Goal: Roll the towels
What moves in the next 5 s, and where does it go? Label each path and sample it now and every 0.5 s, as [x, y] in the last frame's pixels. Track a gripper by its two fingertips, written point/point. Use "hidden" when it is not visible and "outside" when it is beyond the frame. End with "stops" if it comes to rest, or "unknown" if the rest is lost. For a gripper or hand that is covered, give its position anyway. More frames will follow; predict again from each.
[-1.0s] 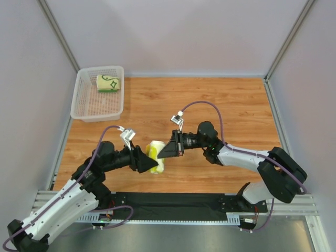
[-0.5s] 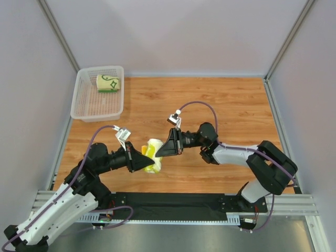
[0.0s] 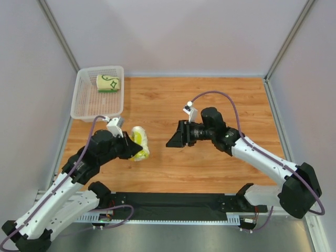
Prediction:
yellow and white rolled towel: [139, 144] [122, 113] [109, 98] [107, 96] stops
robot's left gripper: [141, 147]/[141, 147] [123, 110]/[123, 109] [108, 96]/[108, 95] [108, 97]/[108, 96] [110, 94]/[111, 88] [109, 98]/[112, 86] [103, 97]/[106, 84] [90, 108]/[98, 96] [92, 127]/[104, 122] [97, 132]/[109, 129] [96, 129]/[112, 127]
robot's right gripper: [166, 145]/[172, 143] [175, 147]/[183, 147] [175, 145]/[182, 145] [174, 146]/[181, 146] [175, 146]/[182, 145] [178, 146]/[186, 145] [182, 149]/[190, 148] [186, 149]/[194, 148] [188, 153]/[196, 150] [192, 154]/[202, 147] [198, 154]/[208, 142]

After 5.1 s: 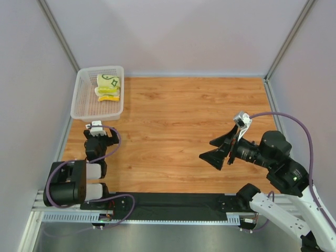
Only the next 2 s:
robot's left gripper: [99, 130]/[115, 129] [99, 128]/[115, 127] [99, 128]/[115, 127] [103, 123]/[119, 124] [103, 123]/[120, 124]
robot's right gripper: [199, 154]/[209, 142] [199, 154]/[208, 142] [197, 154]/[206, 143] [194, 148]/[204, 140] [188, 140]/[198, 134]

